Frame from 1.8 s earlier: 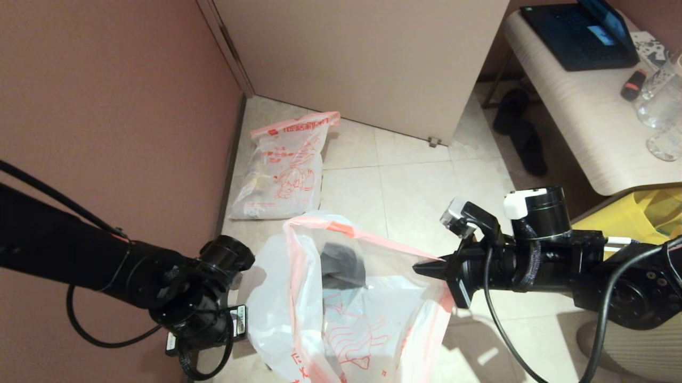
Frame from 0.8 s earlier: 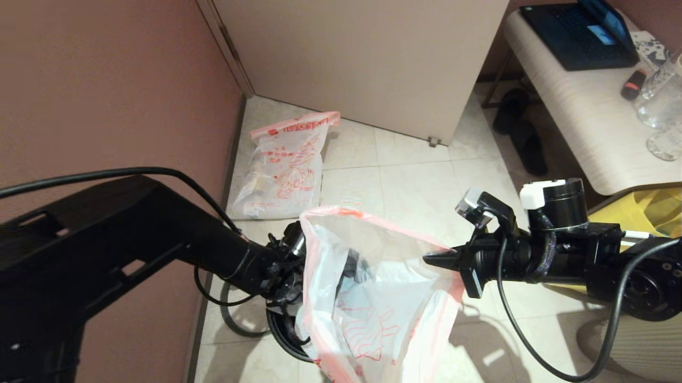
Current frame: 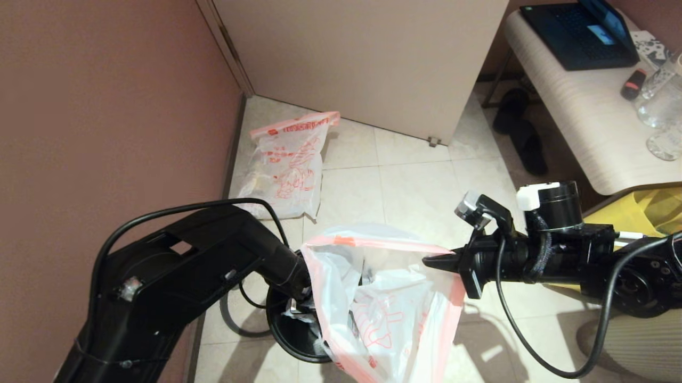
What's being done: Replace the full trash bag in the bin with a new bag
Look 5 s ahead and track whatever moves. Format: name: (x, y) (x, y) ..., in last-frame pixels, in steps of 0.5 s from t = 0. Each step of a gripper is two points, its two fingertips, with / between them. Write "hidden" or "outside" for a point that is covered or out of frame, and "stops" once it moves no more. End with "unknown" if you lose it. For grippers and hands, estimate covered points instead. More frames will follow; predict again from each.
white trash bag with pink rim: (378, 305) (365, 306) (351, 306) (340, 306) stops
robot's left gripper: (319, 305)/(319, 305) (283, 305)/(284, 305) (249, 315)/(250, 314) (272, 307)/(273, 307) (263, 322)/(293, 318) (275, 327)/(322, 323) (299, 332)/(347, 331) (282, 356)/(333, 355) (294, 330)/(323, 328) (313, 319)/(314, 319) (314, 319)/(314, 319)
robot's right gripper: (424, 260)/(424, 259) (398, 263)/(399, 262) (375, 267)/(376, 267) (361, 285)/(362, 285) (365, 279)/(365, 278) (365, 276)/(365, 276) (366, 264)/(366, 263) (362, 255)/(362, 255) (362, 258)/(363, 257) (367, 270)/(367, 270) (372, 298)/(391, 284)

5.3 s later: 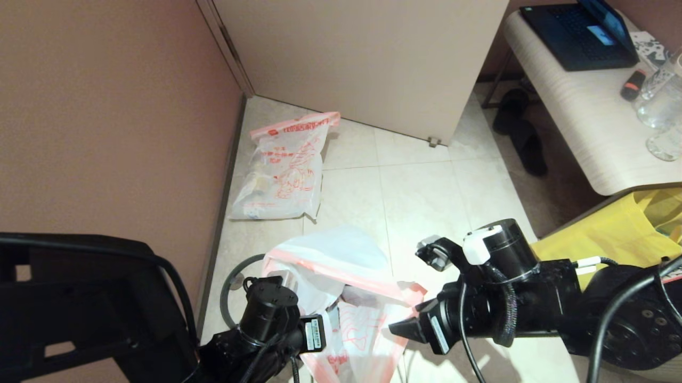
white trash bag with pink rim: (338, 309) (338, 309) (336, 309) (331, 310) (326, 315) (322, 322) (319, 327) (317, 323) (317, 310) (317, 301) (316, 300)
robot's left gripper: (312, 316)/(313, 316) (307, 311)/(308, 311) (306, 311)/(307, 311) (303, 311)/(304, 311) (290, 316)/(291, 316) (266, 365)/(267, 365) outside outside (263, 352)/(264, 352) (264, 330)/(267, 330) (257, 328)/(288, 327)
robot's right gripper: (389, 327)/(417, 306) (402, 377)/(438, 345) (364, 370)/(403, 339) (362, 362)/(386, 345) (376, 358)/(377, 357) (382, 357)/(383, 357) (386, 354)/(386, 353) (379, 334)/(380, 334) (379, 314)/(380, 314) stops

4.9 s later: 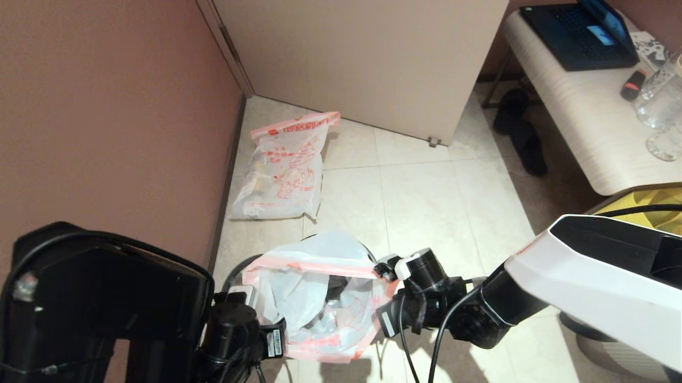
robot's left gripper: (256, 323)/(282, 322) (257, 353)/(298, 356) (258, 339)/(306, 353) (262, 328)/(309, 351) (292, 310)/(299, 315) (315, 273)/(316, 274) (295, 230)/(295, 230) (298, 233)/(299, 233) (282, 229)/(282, 229) (289, 248)/(290, 248) (275, 246)/(276, 247)
robot's right gripper: (380, 309)/(381, 309) (378, 307)/(378, 307) (375, 309)/(376, 309) (371, 309)/(372, 309) (370, 306)/(371, 305) (378, 294)/(379, 293) (376, 305)/(384, 301) (378, 312)/(408, 297) (376, 294)/(396, 289) (377, 310)/(378, 310) (363, 328)/(364, 328)

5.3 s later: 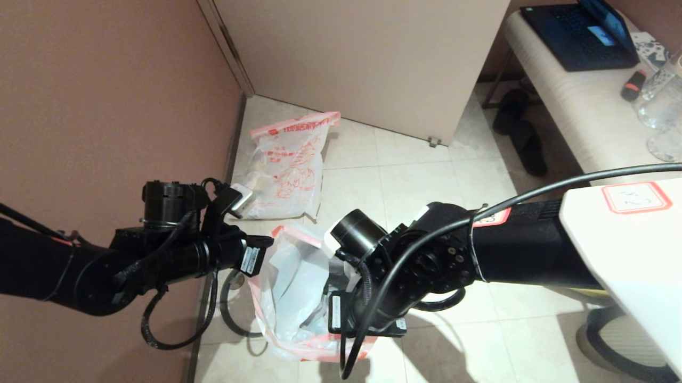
white trash bag with pink rim: (318, 297) (317, 298) (317, 298) (317, 298) (318, 300) (314, 299) (301, 320) (329, 300) (332, 290) (320, 277) (312, 269)
black round trash bin: (322, 293) (322, 293) (322, 293) (322, 293) (322, 293) (318, 294) (304, 309) (326, 293) (330, 283) (320, 272) (313, 266)
robot's left gripper: (269, 241)/(270, 241) (263, 201)/(264, 202) (255, 178)/(256, 179) (252, 171)/(253, 171) (251, 170)/(252, 170) (252, 170)/(253, 170) (253, 170)/(253, 171) (264, 180)/(265, 180) (309, 216)/(309, 216) (310, 222)/(311, 222) (302, 234)/(303, 234)
robot's right gripper: (345, 331)/(346, 331) (337, 336)/(338, 336) (336, 351)/(346, 351) (317, 339)/(352, 342) (333, 318)/(373, 325) (347, 319)/(366, 322) (350, 319)/(355, 319) (379, 291)/(384, 291) (381, 283)/(386, 283) (366, 269)/(370, 270) (362, 259)/(366, 260)

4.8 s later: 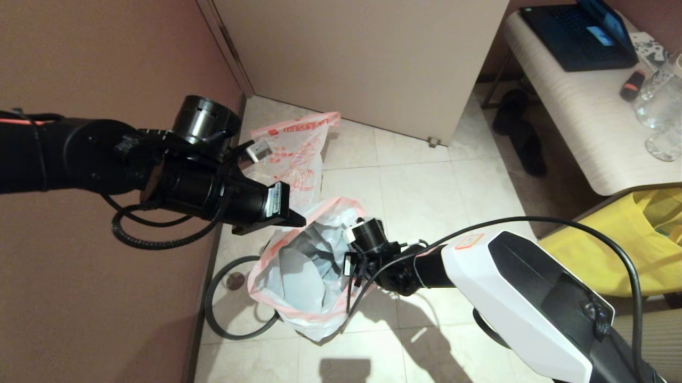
robot's left gripper: (300, 223)/(301, 223) (306, 270)/(307, 269) (299, 300)/(300, 300) (301, 285)/(301, 285) (283, 321)/(284, 321) (262, 338)/(263, 338) (261, 321)/(262, 321) (250, 328)/(250, 328) (260, 323)/(261, 323) (265, 298)/(266, 298) (268, 301)/(269, 301)

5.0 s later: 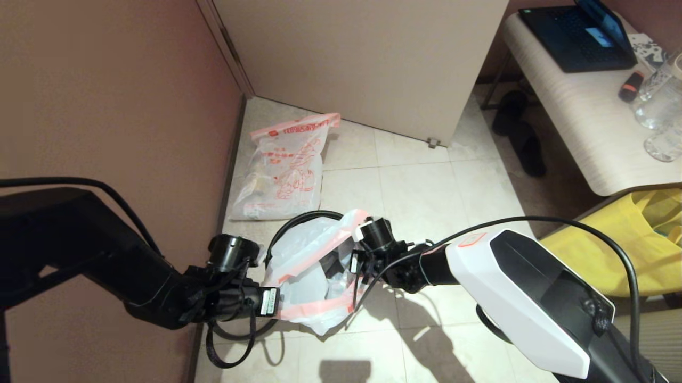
black round trash bin: (319, 267) (320, 266) (323, 261) (323, 265) (322, 258) stops
robot's left gripper: (268, 301)/(269, 301) (275, 298)/(275, 298) (266, 276)/(266, 276) (263, 275)/(264, 275) (264, 285)/(265, 285) (238, 312)/(239, 312) (254, 294)/(254, 294) (300, 266)/(300, 266) (317, 285)/(318, 285) (319, 299)/(319, 299) (317, 309)/(317, 309)
robot's right gripper: (364, 261)/(368, 262) (363, 261)/(368, 262) (363, 261)/(368, 262) (366, 259)/(371, 259) (365, 258)/(370, 259) (368, 255)/(372, 255) (371, 250)/(375, 251) (370, 250)/(375, 251) (371, 251)/(376, 251) stops

